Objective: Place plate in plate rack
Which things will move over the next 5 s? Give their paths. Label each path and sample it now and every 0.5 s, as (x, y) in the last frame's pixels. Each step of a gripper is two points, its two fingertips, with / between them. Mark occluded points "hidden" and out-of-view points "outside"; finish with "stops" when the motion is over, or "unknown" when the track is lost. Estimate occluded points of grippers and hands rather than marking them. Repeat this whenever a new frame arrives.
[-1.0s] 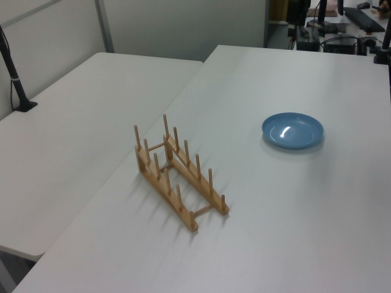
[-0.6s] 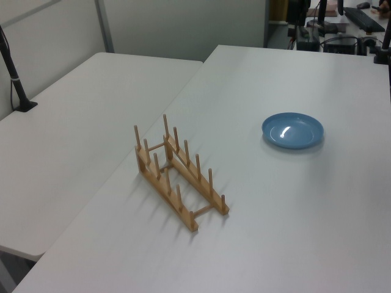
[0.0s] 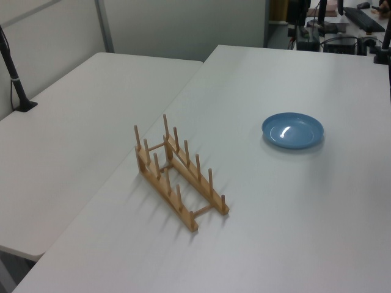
blue plate: (293, 131) (293, 131) (293, 131) (293, 131) (293, 131) (293, 131) (288, 131) (274, 115) (248, 86) (217, 80) (198, 96)
gripper: (301, 26)/(292, 36) (301, 26)/(293, 36) (297, 24)/(300, 35) (295, 57)/(298, 70) (295, 91)/(297, 103) (291, 106)/(293, 116) (289, 114)/(288, 115) (278, 97)/(278, 98) (256, 54)/(256, 55) (234, 46)/(233, 47) (211, 54)/(210, 55)

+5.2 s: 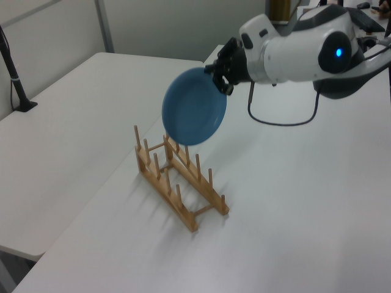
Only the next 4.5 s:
blue plate: (194, 106) (189, 115) (184, 115) (184, 125) (186, 133) (200, 136) (195, 140) (189, 142) stops
gripper: (208, 69)/(207, 70) (201, 85)/(200, 87) (199, 78)/(198, 80) (197, 89)/(197, 90) (196, 96)/(195, 98) (199, 86)/(193, 109) (202, 80)/(193, 112) (202, 69)/(189, 99) (239, 43)/(217, 61) (300, 18)/(279, 25)

